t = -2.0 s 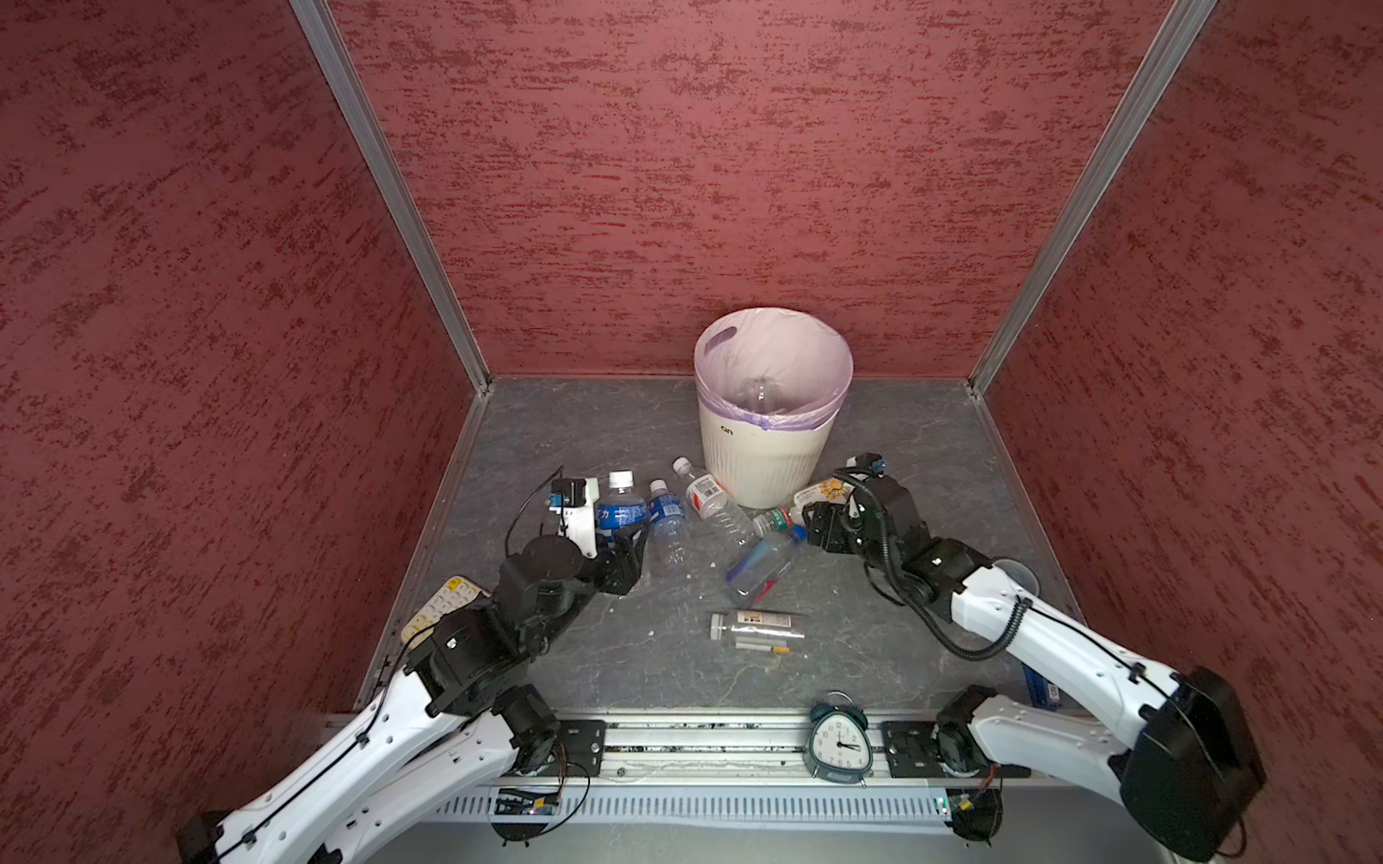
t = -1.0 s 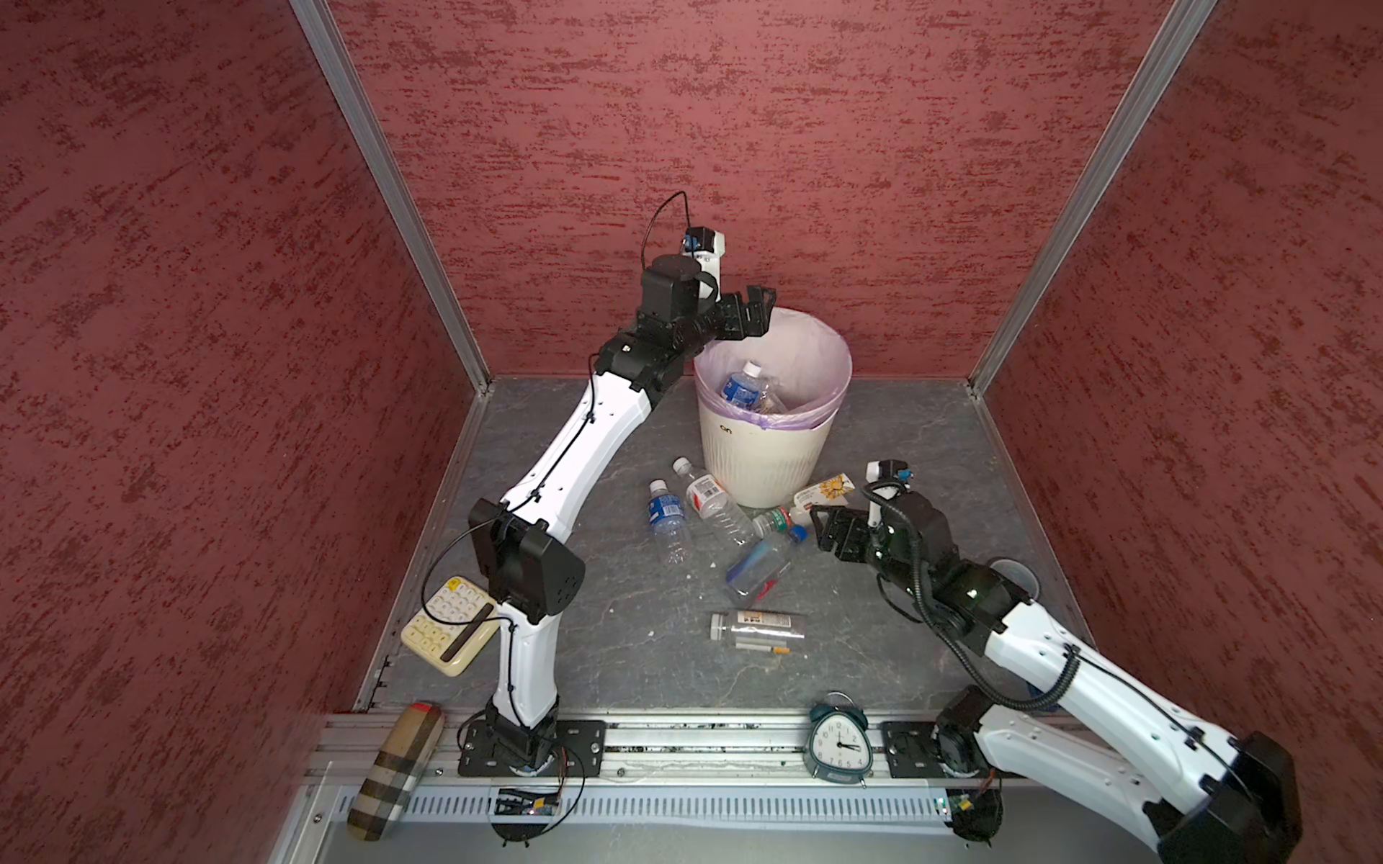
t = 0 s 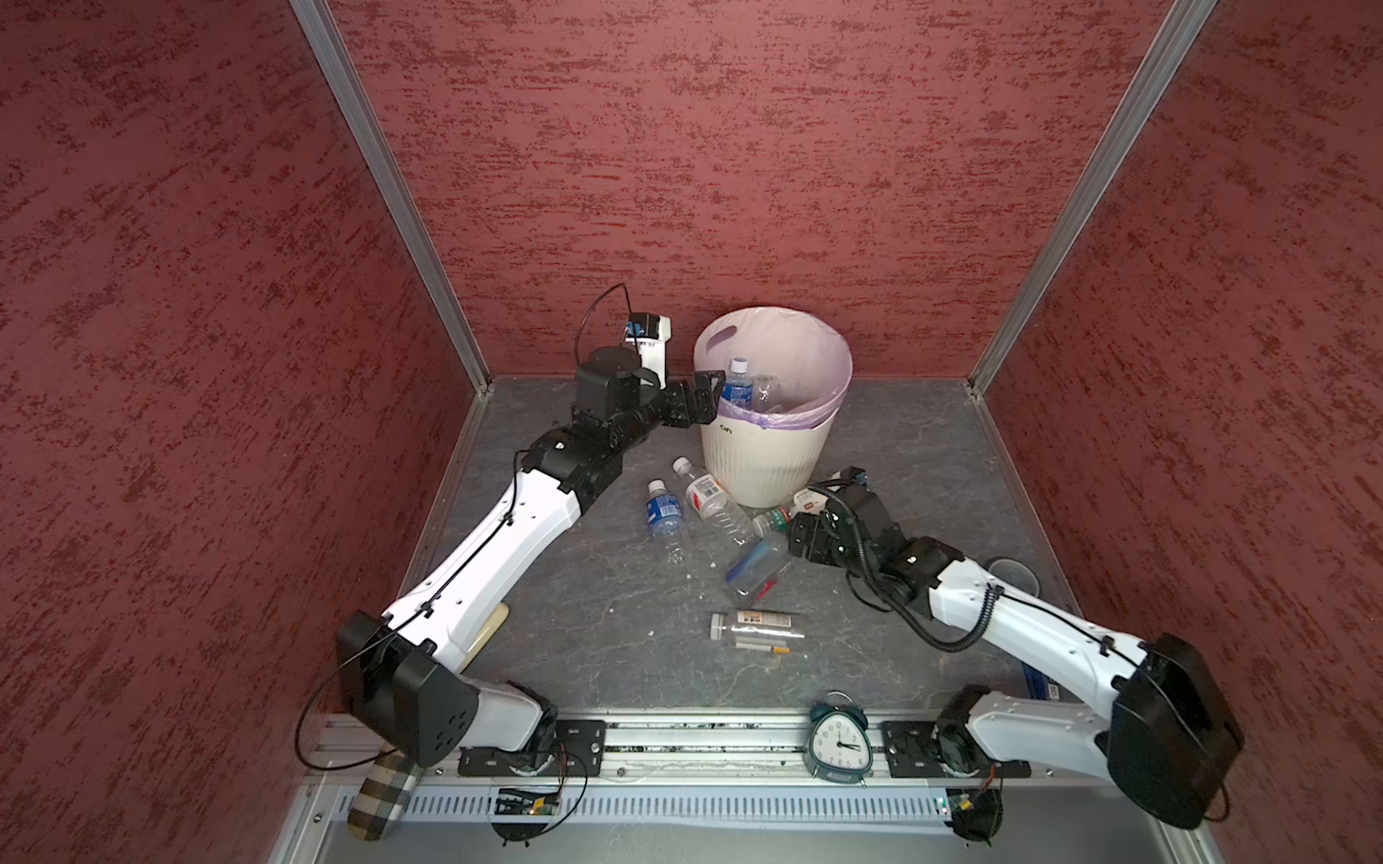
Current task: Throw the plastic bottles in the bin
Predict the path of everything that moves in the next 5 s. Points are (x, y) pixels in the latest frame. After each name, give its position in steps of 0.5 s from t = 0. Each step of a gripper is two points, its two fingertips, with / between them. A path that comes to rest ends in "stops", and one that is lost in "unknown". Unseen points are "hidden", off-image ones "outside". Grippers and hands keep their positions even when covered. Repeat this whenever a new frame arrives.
clear wide-mouth bottle: (756, 629) (756, 629) (756, 629) (756, 629) (756, 629) (755, 632) (752, 631) (749, 620) (758, 584) (790, 548) (819, 520)
robot's left gripper: (668, 371)/(722, 375) (649, 433)/(701, 436) (638, 484)/(688, 484) (635, 497)/(685, 495) (634, 501)/(682, 498) (633, 503)/(681, 500) (634, 504)/(681, 500) (630, 510)/(677, 506) (635, 526)/(683, 525) (671, 541)/(719, 551) (684, 547)/(732, 561)
robot's right gripper: (787, 527)/(833, 535) (762, 550)/(808, 549) (741, 604)/(783, 579) (739, 636)/(779, 601) (735, 645)/(772, 610) (737, 647)/(764, 619) (737, 645)/(758, 620) (734, 636)/(755, 611) (744, 599)/(769, 577) (779, 558)/(809, 544) (805, 525)/(839, 518)

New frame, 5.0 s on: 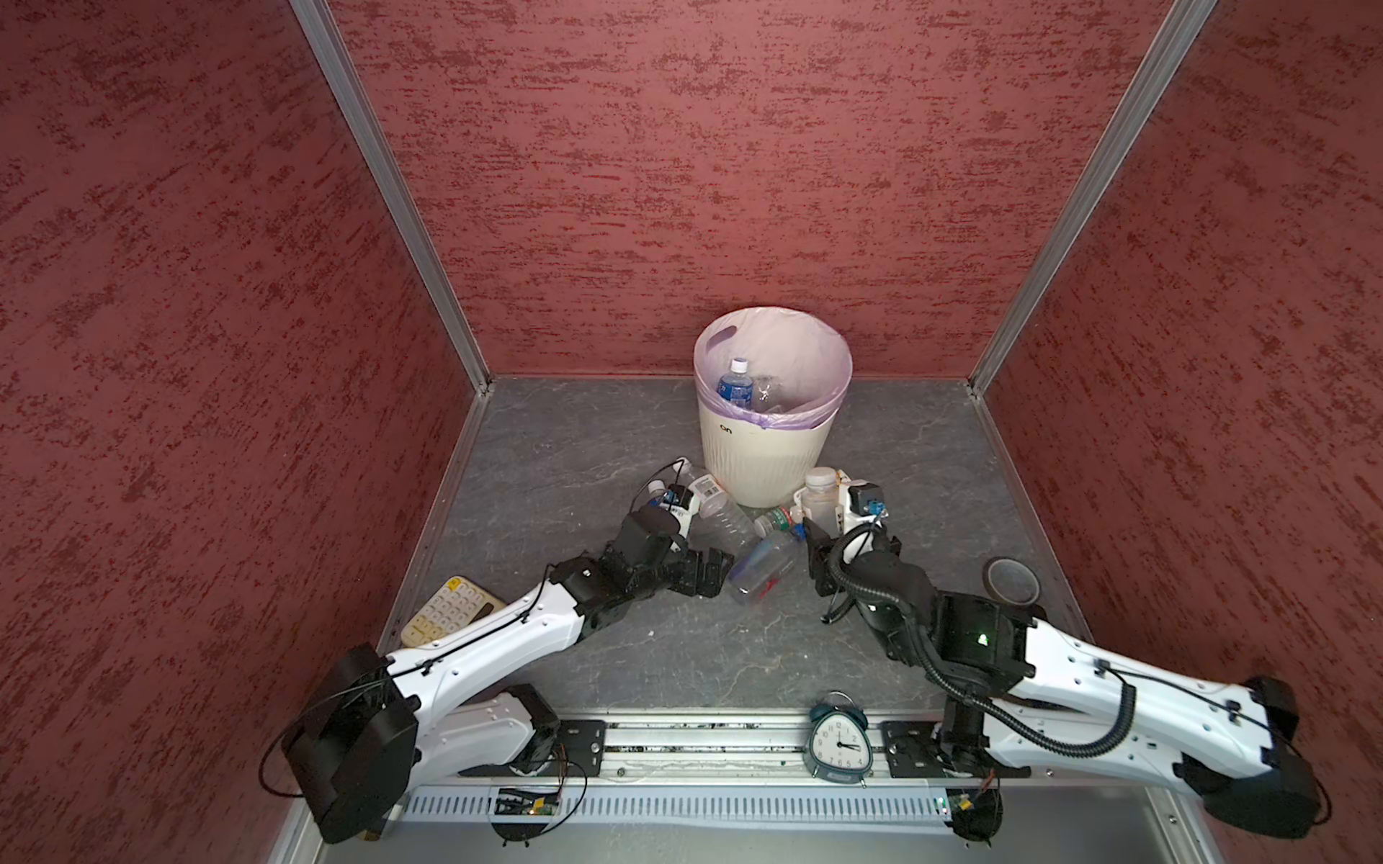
clear wide-mouth bottle: (821, 518) (832, 324) (789, 391) hidden hidden hidden hidden hidden hidden hidden hidden
robot's left gripper: (684, 547)/(732, 561) (681, 548)/(729, 562) (667, 547)/(717, 559) (674, 539)/(724, 553) (699, 538)/(748, 555) (723, 537)/(770, 558) (737, 539)/(783, 561) (741, 545)/(787, 572) (741, 552)/(783, 577) stops
robot's right gripper: (805, 522)/(839, 515) (813, 324)/(853, 328) (779, 305)/(838, 306) (827, 336)/(889, 340) (841, 405)/(901, 409) (852, 446)/(911, 451) (862, 452)/(921, 460) stops

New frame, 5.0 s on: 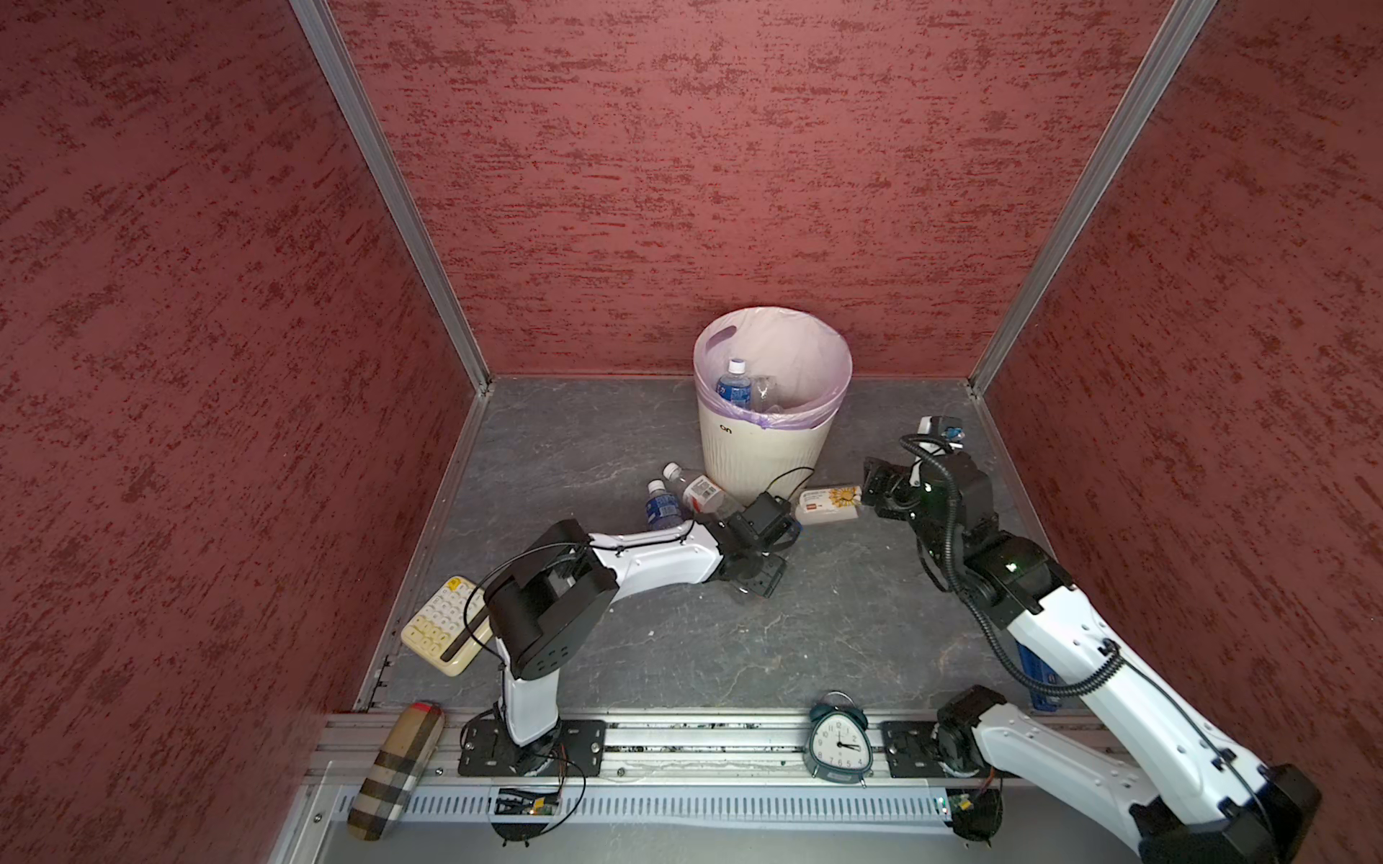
clear bottle with blue cap: (761, 562) (754, 562) (739, 549) (709, 522) (666, 514) (703, 384) (744, 366) (785, 374) (802, 378) stops
robot's left gripper: (745, 557)/(774, 577) (736, 563)/(764, 583) (718, 555)/(747, 574) (685, 535)/(718, 550) (644, 525)/(679, 537) (668, 421)/(705, 431) (717, 329)/(771, 339) (683, 341)/(741, 353) (660, 418)/(714, 426) (638, 467)/(691, 473) (628, 499)/(680, 503)
robot's right gripper: (869, 460)/(920, 468) (866, 464)/(917, 472) (859, 474)/(912, 483) (846, 479)/(896, 489) (831, 482)/(878, 492) (832, 490)/(877, 501) (835, 487)/(879, 500) (819, 503)/(864, 519) (804, 496)/(847, 516) stops

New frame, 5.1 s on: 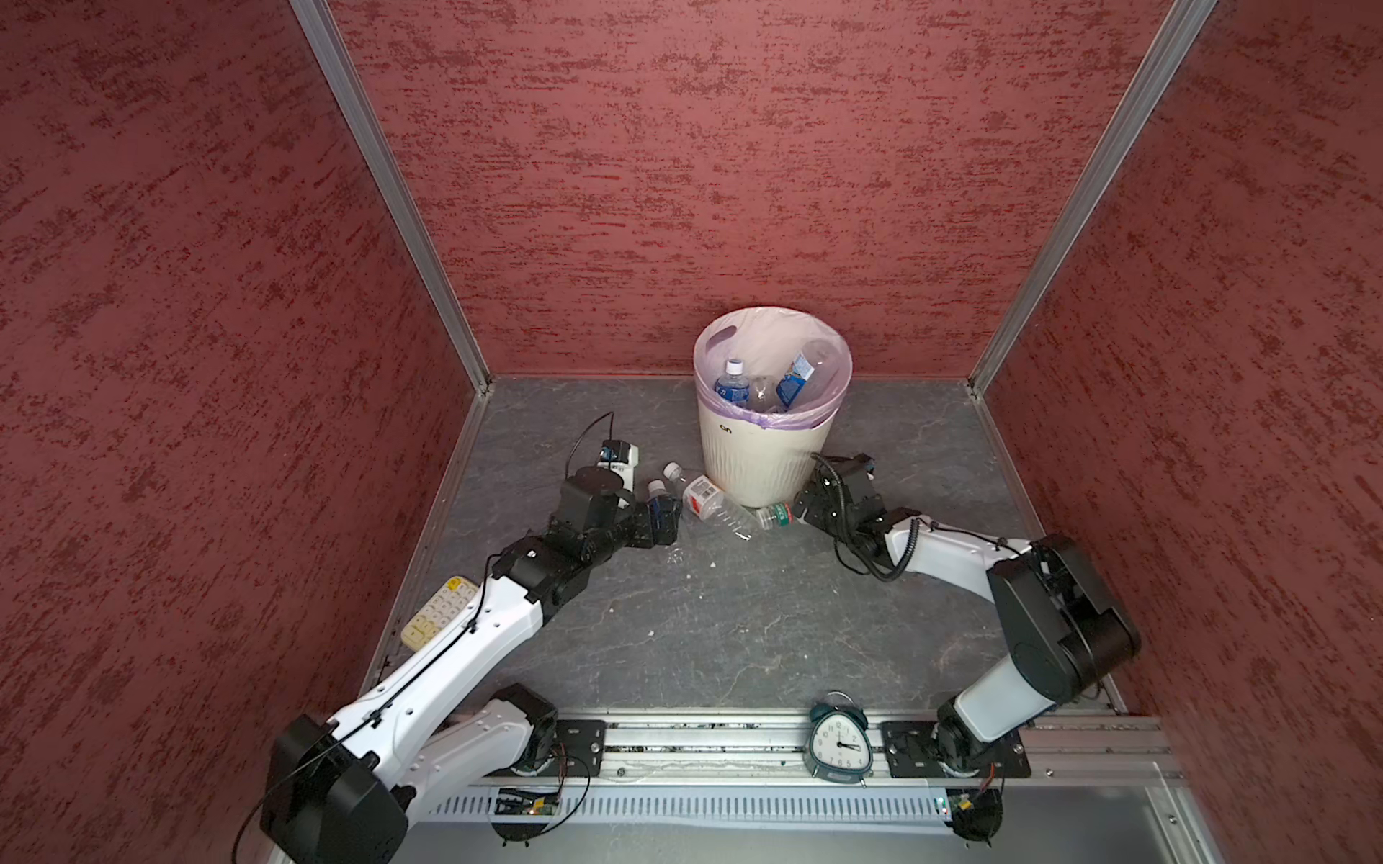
bottle with white and yellow label: (808, 505) (815, 504) (821, 503) (817, 503) (821, 503) (833, 508) (846, 508) (867, 506) (876, 508) (863, 482) (812, 399)
robot's left gripper: (628, 500)/(680, 503) (630, 502)/(681, 504) (633, 505)/(684, 507) (633, 507)/(684, 508) (633, 507)/(684, 508) (632, 512)/(683, 513) (639, 522)/(688, 524) (646, 525)/(695, 526) (654, 532)/(701, 532) (658, 528)/(705, 529) (642, 532)/(691, 533)
robot's right gripper: (799, 495)/(840, 518) (815, 504)/(860, 525) (828, 499)/(873, 520) (811, 493)/(854, 514) (809, 488)/(849, 503) (824, 495)/(856, 505) (835, 503)/(863, 511) (856, 493)/(884, 501) (862, 499)/(891, 504) (849, 486)/(880, 486) (795, 322)/(836, 327)

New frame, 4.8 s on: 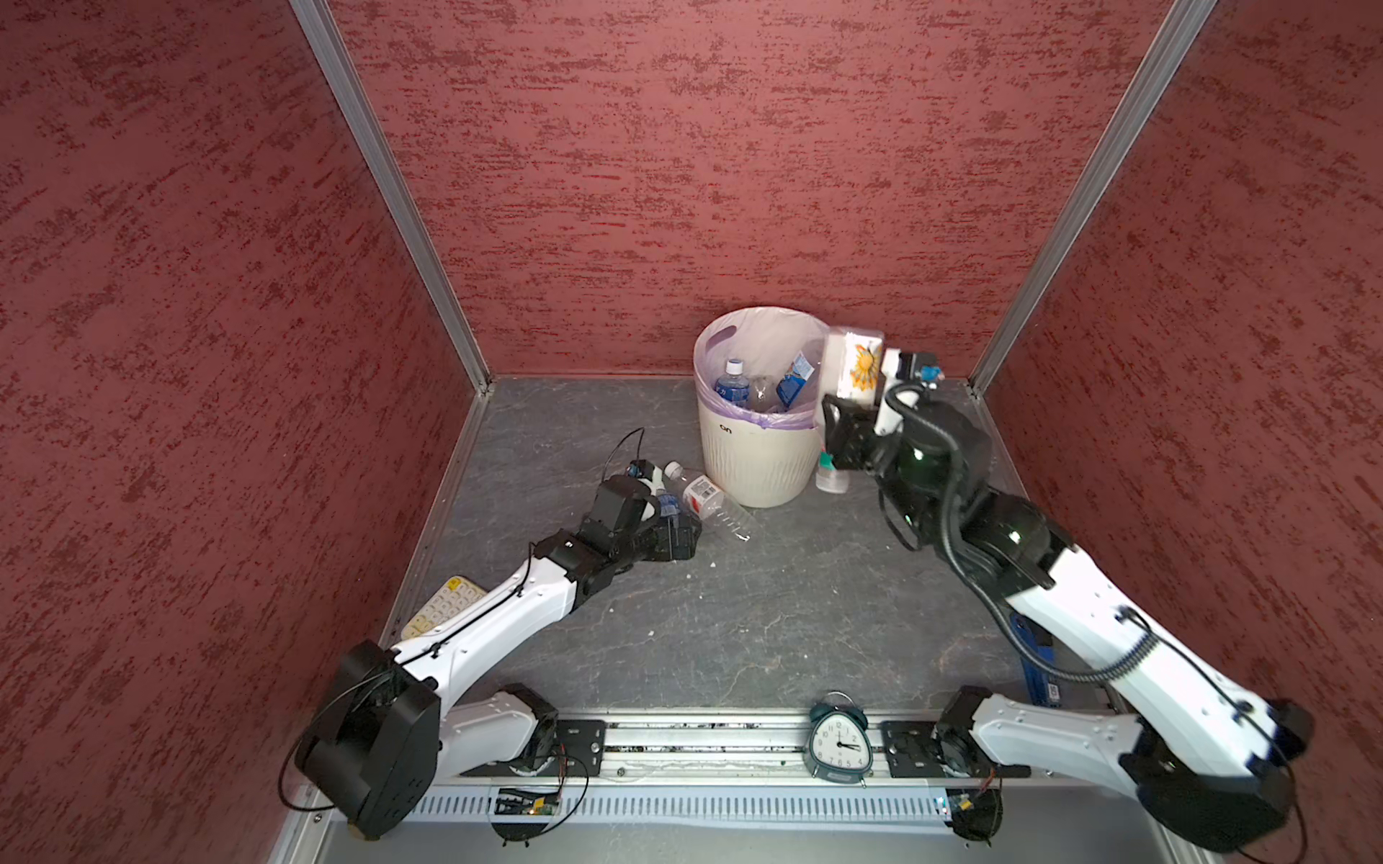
bottle with white and yellow label: (845, 404) (763, 391) (741, 395) stops
robot's left gripper: (652, 527)/(700, 528) (630, 539)/(680, 538) (630, 544)/(681, 541) (635, 531)/(685, 525) (640, 528)/(689, 519) (642, 533)/(690, 524) (644, 536)/(687, 527) (646, 535)/(682, 527) (648, 533)/(677, 527) (645, 530)/(672, 525) (635, 532)/(660, 528)
robot's right gripper: (828, 397)/(862, 399) (774, 321)/(831, 325) (829, 312)/(891, 320) (828, 384)/(887, 388) (831, 440)/(889, 441) (830, 474)/(886, 476) (824, 489)/(877, 491) (821, 488)/(873, 491) (819, 490)/(869, 493) stops

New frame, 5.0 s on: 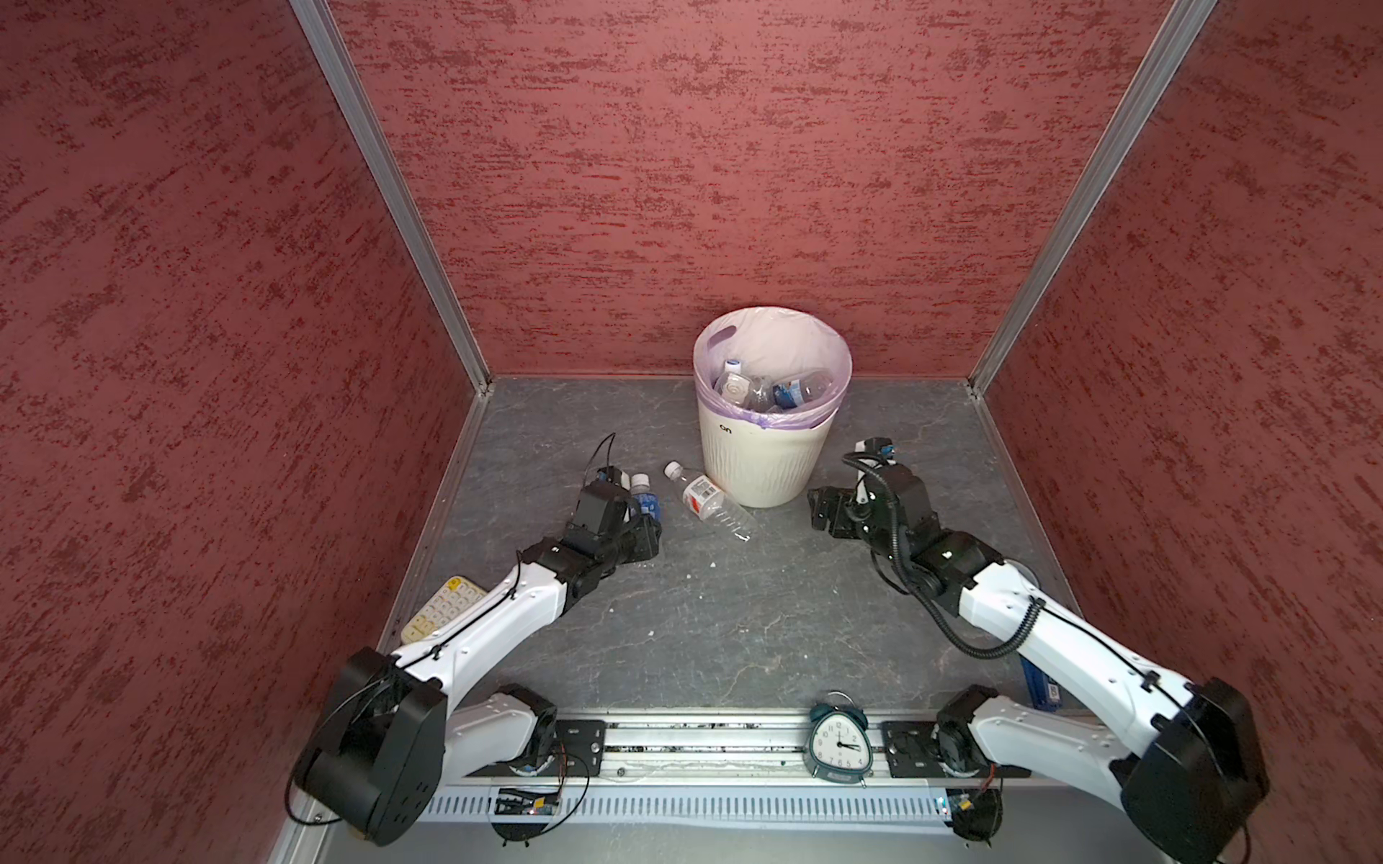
small blue-label bottle with white cap: (644, 516) (625, 507) (663, 435) (701, 364) (750, 322) (757, 375) (758, 389) stops
robot's left gripper: (634, 532)/(659, 528) (615, 526)/(639, 522) (603, 515)/(628, 512) (636, 447)/(662, 447) (721, 305)/(770, 303) (701, 319)/(752, 317) (665, 353)/(715, 350) (639, 420)/(686, 414) (613, 495)/(658, 483) (609, 545)/(652, 529) (608, 548)/(650, 532)
robot's right gripper: (811, 492)/(858, 495) (803, 493)/(849, 496) (802, 490)/(848, 493) (807, 496)/(853, 500) (814, 498)/(860, 504) (807, 502)/(852, 507) (774, 516)/(821, 514) (735, 520)/(783, 507) (713, 519)/(760, 501) (699, 518)/(744, 498) (699, 524)/(743, 504)

